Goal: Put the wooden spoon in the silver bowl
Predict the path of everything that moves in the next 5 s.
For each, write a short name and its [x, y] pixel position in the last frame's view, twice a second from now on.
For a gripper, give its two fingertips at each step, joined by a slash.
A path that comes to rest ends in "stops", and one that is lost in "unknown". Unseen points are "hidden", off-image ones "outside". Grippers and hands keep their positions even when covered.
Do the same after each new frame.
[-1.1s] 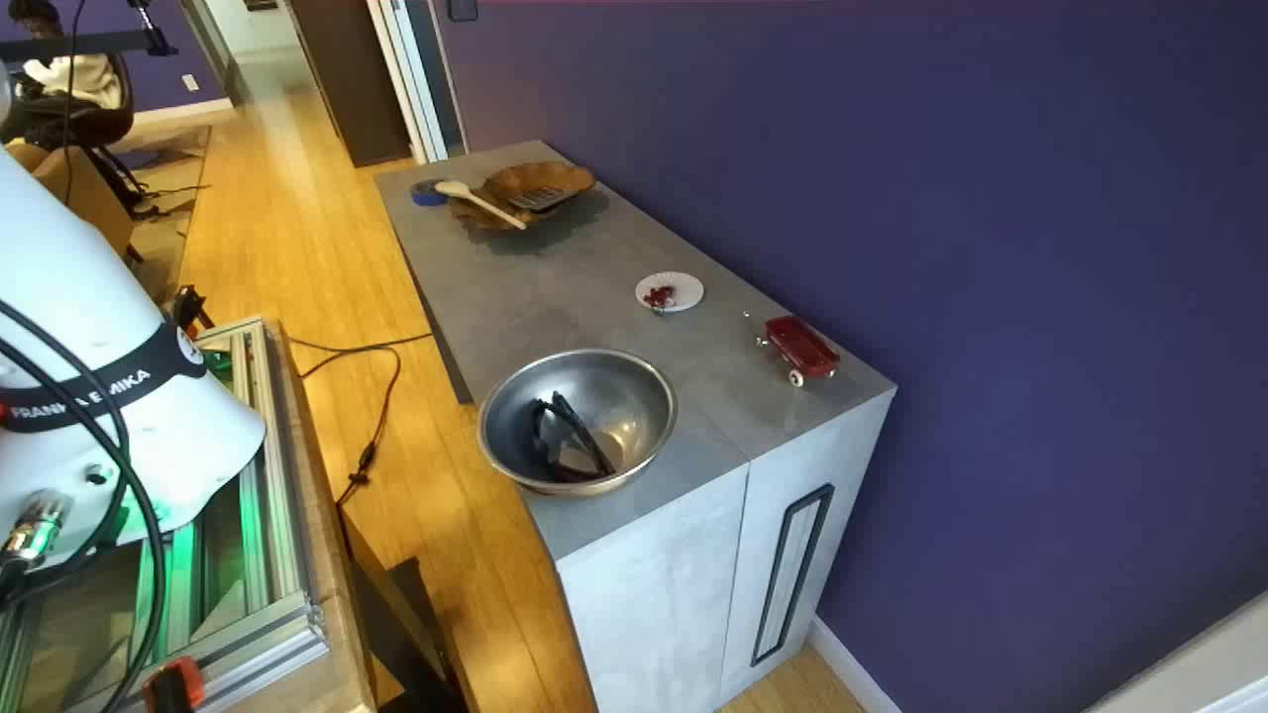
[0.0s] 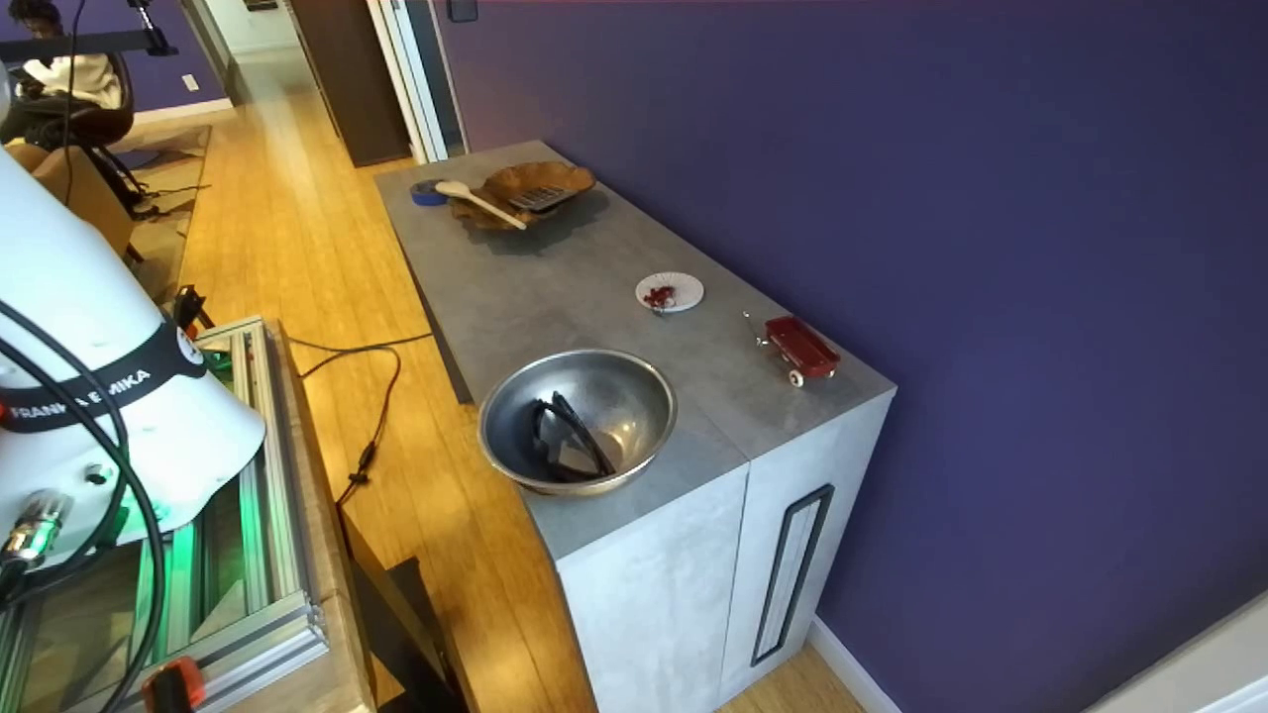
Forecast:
wooden spoon: [478, 202] [478, 202] [478, 202] [478, 202] [478, 202] [478, 202] [478, 202] [482, 198] [488, 193] [483, 164] [473, 127]
gripper: [466, 20]/outside [475, 79]/[421, 62] [474, 117]/[418, 107] [492, 116]/[436, 111] [486, 157]/[435, 157] [487, 159]/[437, 161] [497, 185]/[451, 194] [505, 198]/[475, 207] [495, 203]/[488, 205] [490, 150]/[483, 153] [487, 139]/[480, 142]

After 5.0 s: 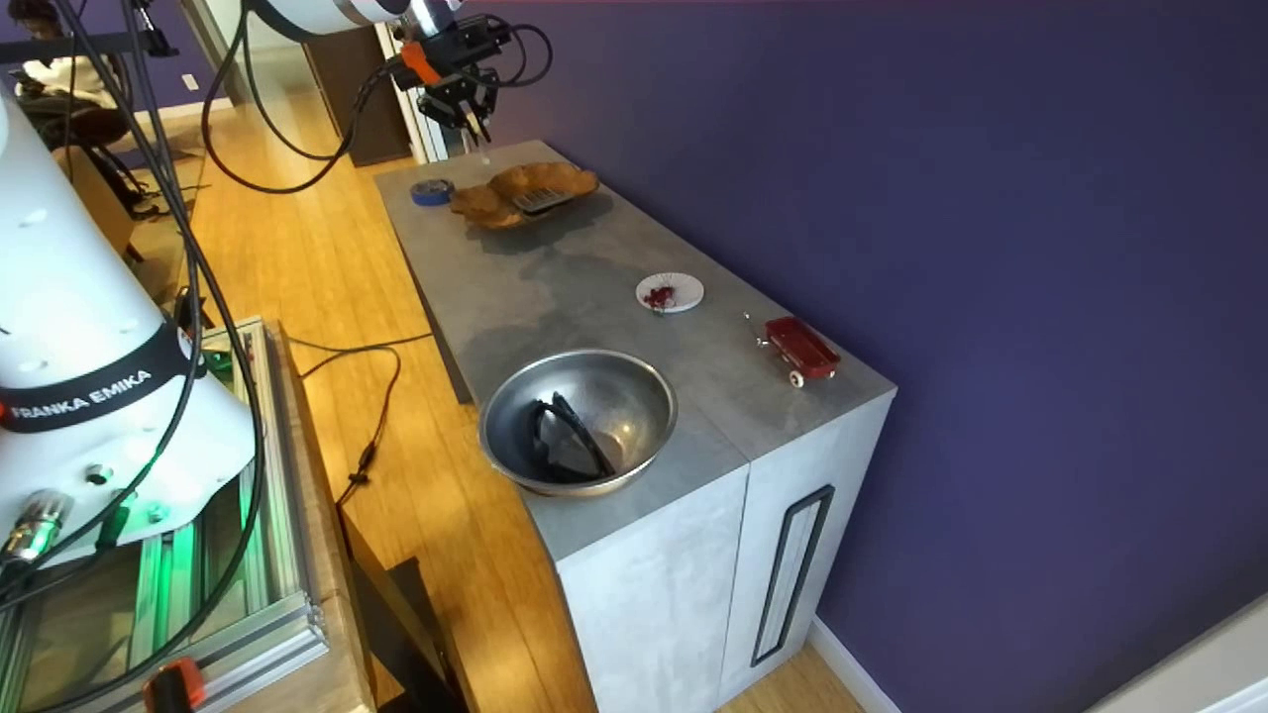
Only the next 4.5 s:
wooden spoon: [473, 127] [497, 166] [521, 194] [518, 199] [557, 246] [551, 296] [552, 352] [557, 410] [561, 468] [559, 493]
gripper: [487, 139]/[480, 142] [506, 174]/[498, 176] [533, 192]/[524, 192] [526, 202]/[517, 203] [564, 252]/[551, 252] [570, 318]/[553, 317] [582, 358]/[565, 358] [561, 444]/[545, 442] [589, 467]/[573, 465] [573, 462]/[572, 462]

